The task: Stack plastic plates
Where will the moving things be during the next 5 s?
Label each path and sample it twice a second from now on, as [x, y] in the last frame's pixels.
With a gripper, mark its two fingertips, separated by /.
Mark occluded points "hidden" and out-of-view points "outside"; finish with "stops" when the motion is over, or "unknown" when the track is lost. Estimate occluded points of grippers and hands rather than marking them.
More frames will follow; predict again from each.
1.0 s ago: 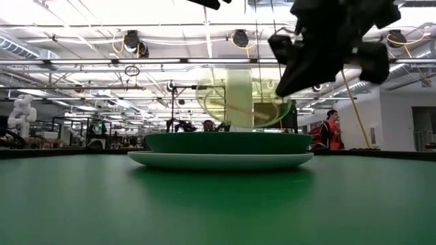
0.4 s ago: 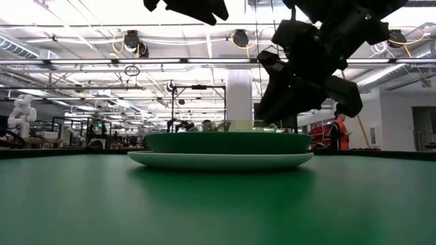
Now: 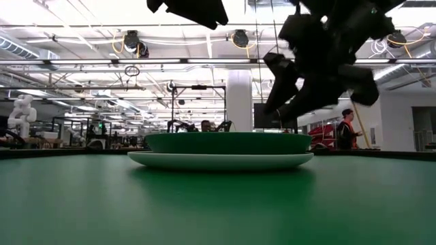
robot's left gripper: [218, 26]/[227, 22] [186, 22]/[186, 22] [196, 48]/[196, 48] [174, 81]/[174, 81] [148, 77]/[148, 77] [131, 73]/[131, 73] [124, 74]/[124, 74] [118, 71]/[118, 71] [113, 73]/[113, 73] [102, 57]/[102, 57] [102, 58]/[102, 58]
robot's right gripper: [281, 115]/[269, 109] [290, 43]/[282, 43] [314, 59]/[313, 59] [318, 79]/[318, 79] [320, 84]/[320, 84] [326, 82]/[326, 82] [334, 81]/[334, 81] [340, 67]/[340, 67] [343, 58]/[343, 58] stops

